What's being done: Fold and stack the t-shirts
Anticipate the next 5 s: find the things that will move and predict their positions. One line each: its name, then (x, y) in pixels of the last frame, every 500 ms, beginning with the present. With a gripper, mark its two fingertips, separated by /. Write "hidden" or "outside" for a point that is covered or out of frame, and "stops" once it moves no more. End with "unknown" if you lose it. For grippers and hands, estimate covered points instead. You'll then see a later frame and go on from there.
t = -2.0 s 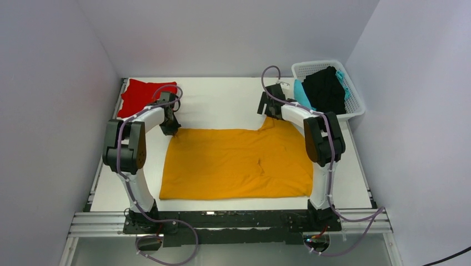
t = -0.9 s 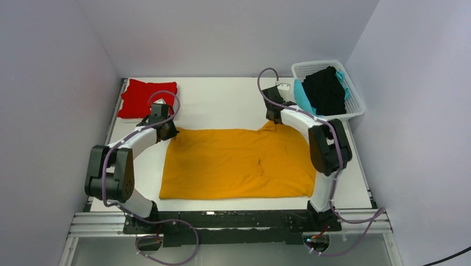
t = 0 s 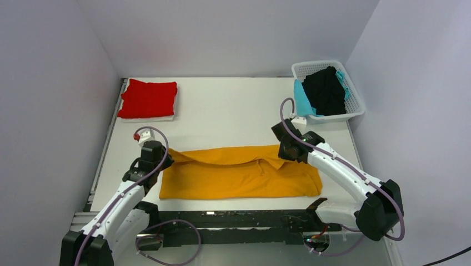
orange t-shirt: (241, 173) (241, 173) (241, 173) (238, 167) (233, 150) (235, 140) (236, 137) (236, 137) (236, 137) (236, 138) (236, 143)
robot's left gripper: (169, 156)/(169, 156) (157, 171)/(165, 164) (171, 151)/(188, 141) (183, 164)/(200, 157) (201, 175)/(217, 169) (223, 178)/(240, 177) (219, 175)/(237, 177) (196, 176)/(214, 176) (207, 189)/(217, 189) (211, 190)/(211, 190) (206, 198)/(206, 198)
robot's right gripper: (286, 154)/(286, 155) (281, 183)/(300, 186) (270, 162)/(292, 167) (270, 163)/(288, 172) (247, 111)/(264, 116) (233, 94)/(248, 95) (239, 94)/(253, 93) (242, 131)/(261, 128) (241, 187)/(259, 184) (245, 194)/(253, 193) (252, 204)/(252, 204)

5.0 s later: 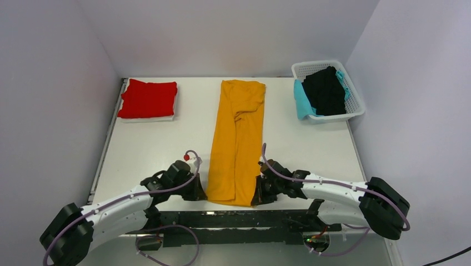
orange t-shirt: (236, 144) (238, 136) (239, 124) (239, 121) (239, 121) (239, 120) (239, 120) (239, 120) (238, 131) (230, 154) (224, 155)
robot's left gripper: (206, 197)/(206, 197) (212, 178)/(212, 178) (219, 136)/(219, 136) (221, 124)/(221, 124) (217, 121)/(225, 120) (200, 132)/(218, 129) (207, 151)/(217, 148) (215, 153)/(215, 153) (209, 165)/(209, 165) (194, 173)/(194, 173) (191, 150)/(191, 150)
robot's right gripper: (252, 203)/(252, 203) (249, 185)/(250, 185) (254, 146)/(254, 147) (256, 132)/(256, 132) (252, 126)/(260, 127) (252, 131)/(268, 135) (252, 152)/(266, 158) (253, 153)/(262, 157) (253, 169)/(254, 169) (248, 194)/(248, 194) (247, 162)/(248, 162)

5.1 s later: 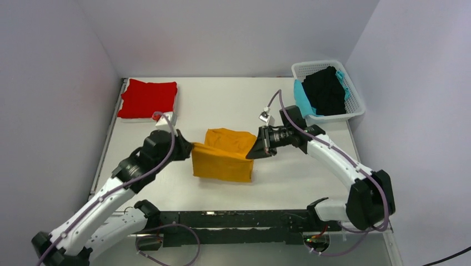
orange t-shirt: (224, 155) (224, 153) (226, 151) (225, 149) (225, 149) (228, 146) (230, 145) (230, 143) (229, 142) (222, 134) (193, 110)
robot's left gripper: (192, 144)/(192, 144) (201, 126)/(201, 126) (208, 123)/(208, 123) (197, 121)/(215, 118) (211, 119)/(227, 116) (212, 126)/(228, 123) (205, 117)/(222, 115) (196, 139)/(214, 136) (212, 139)/(222, 138) (213, 128)/(213, 128) (179, 95)/(179, 95)
robot's right gripper: (247, 158)/(247, 158) (250, 146)/(250, 147) (253, 142)/(253, 142) (251, 127)/(265, 133) (235, 132)/(247, 138) (238, 125)/(250, 133) (248, 118)/(262, 125) (277, 119)/(294, 126) (280, 124)/(299, 132) (285, 126)/(304, 133) (288, 127)/(308, 135)

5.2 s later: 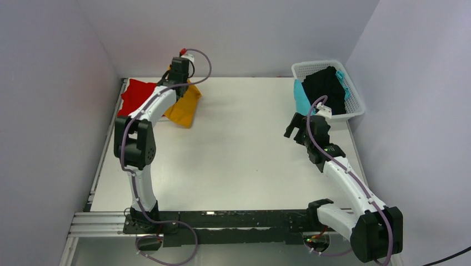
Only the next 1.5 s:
orange t-shirt: (182, 100) (169, 90) (157, 92) (151, 96)
robot's left gripper: (172, 82)/(172, 82) (159, 65)/(159, 65) (142, 79)/(142, 79) (118, 83)/(137, 83)

